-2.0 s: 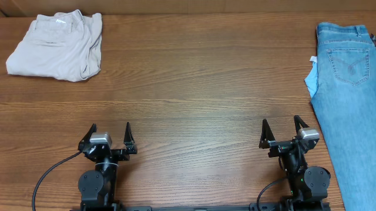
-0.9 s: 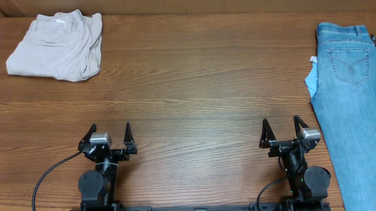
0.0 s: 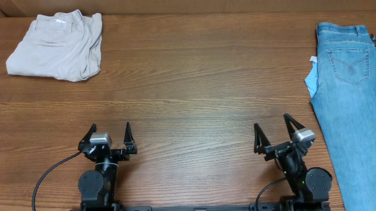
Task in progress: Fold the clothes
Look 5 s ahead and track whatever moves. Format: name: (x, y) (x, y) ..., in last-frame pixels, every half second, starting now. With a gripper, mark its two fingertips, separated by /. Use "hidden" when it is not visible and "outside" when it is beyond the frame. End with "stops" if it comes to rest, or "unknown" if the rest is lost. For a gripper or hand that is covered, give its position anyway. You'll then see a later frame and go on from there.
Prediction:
blue denim jeans: (350, 108) (350, 108) (350, 108) (350, 108) (350, 108) (350, 108) (349, 108) (349, 108) (348, 108) (318, 114) (280, 121)
robot's right gripper: (255, 125)/(283, 115) (260, 126)/(291, 110) (306, 46)/(347, 48) (293, 36)/(324, 37) (320, 34)/(350, 38) (306, 45)/(334, 45) (310, 47)/(331, 47) (324, 45)/(326, 45) (322, 42)/(324, 42) (315, 14)/(317, 14) (238, 19)/(239, 19)

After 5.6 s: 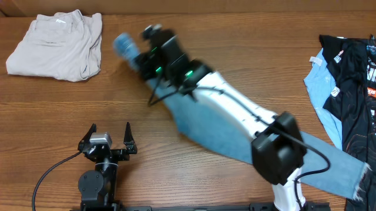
blue denim jeans: (235, 130) (200, 131) (200, 131) (200, 131) (200, 131) (200, 131) (200, 131) (200, 131) (200, 131) (197, 131) (194, 130)
robot's left gripper: (96, 125)/(127, 123) (96, 125)/(127, 123) (96, 125)/(127, 123) (96, 125)/(127, 123) (95, 124)/(127, 122) (103, 118)/(136, 122) (96, 85)/(130, 90) (89, 63)/(119, 69) (82, 89)/(109, 95) (85, 100)/(108, 104) (101, 101)/(102, 101)
robot's right gripper: (136, 61)/(137, 61) (120, 74)/(132, 70) (208, 55)/(240, 57) (223, 69)/(254, 76) (222, 63)/(251, 72) (221, 63)/(251, 72) (220, 58)/(249, 67) (221, 62)/(251, 72) stops

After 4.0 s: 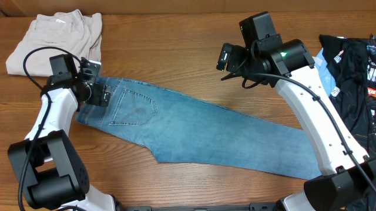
blue denim jeans: (200, 131) (197, 131) (194, 130) (185, 125) (171, 117) (160, 111) stops
robot's left gripper: (82, 89)/(109, 95) (85, 100)/(108, 104) (101, 101)/(102, 101) (75, 107)/(76, 107) (56, 123)/(56, 123) (44, 126)/(60, 115) (30, 113)/(56, 96) (75, 80)/(91, 60) (107, 74)/(128, 61) (111, 75)/(135, 64) (111, 75)/(134, 64)
robot's right gripper: (221, 62)/(250, 71) (221, 62)/(251, 71) (221, 62)/(250, 71) (222, 62)/(251, 72) (229, 66)/(260, 75) (256, 62)/(286, 75) (295, 66)/(321, 86) (279, 91)/(299, 112) (285, 93)/(303, 114) (281, 96)/(297, 117) (281, 95)/(296, 116)

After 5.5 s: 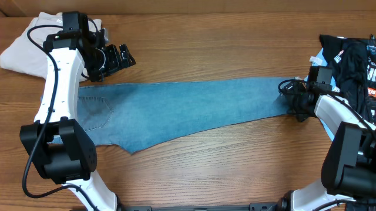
robot's right gripper: (282, 93)/(294, 110) (288, 99)/(289, 101) (291, 105)/(291, 106) (312, 108)/(312, 108) (296, 99)/(296, 99) (260, 104)/(260, 104) (247, 106)/(247, 106) (239, 100)/(247, 106) (250, 96)/(259, 102) (257, 108)/(257, 108) (258, 116)/(258, 116)

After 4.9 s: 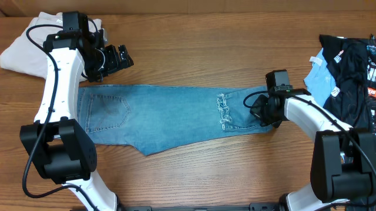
robot's right gripper: (258, 116)/(258, 116) (261, 101)/(262, 102) (260, 95)/(260, 95) (267, 91)/(267, 91) (268, 109)/(268, 109) (259, 132)/(260, 133) (262, 115)/(269, 119) (283, 91)/(307, 106) (270, 97)/(285, 109) (263, 98)/(274, 109) (259, 108)/(261, 110)

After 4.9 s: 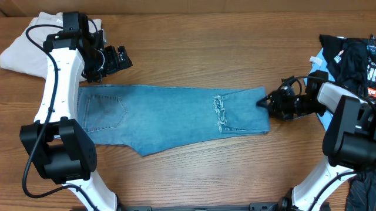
blue denim jeans: (156, 115) (156, 116) (176, 113) (185, 112) (181, 113) (177, 113) (172, 113) stops
robot's right gripper: (257, 105)/(262, 111) (261, 110)/(262, 110) (292, 103)/(292, 103) (282, 102)/(282, 102) (267, 102)/(268, 102) (245, 97)/(248, 98) (222, 104)/(225, 105) (208, 102)/(214, 104) (222, 90)/(234, 96) (235, 105)/(236, 105) (231, 123)/(231, 123)

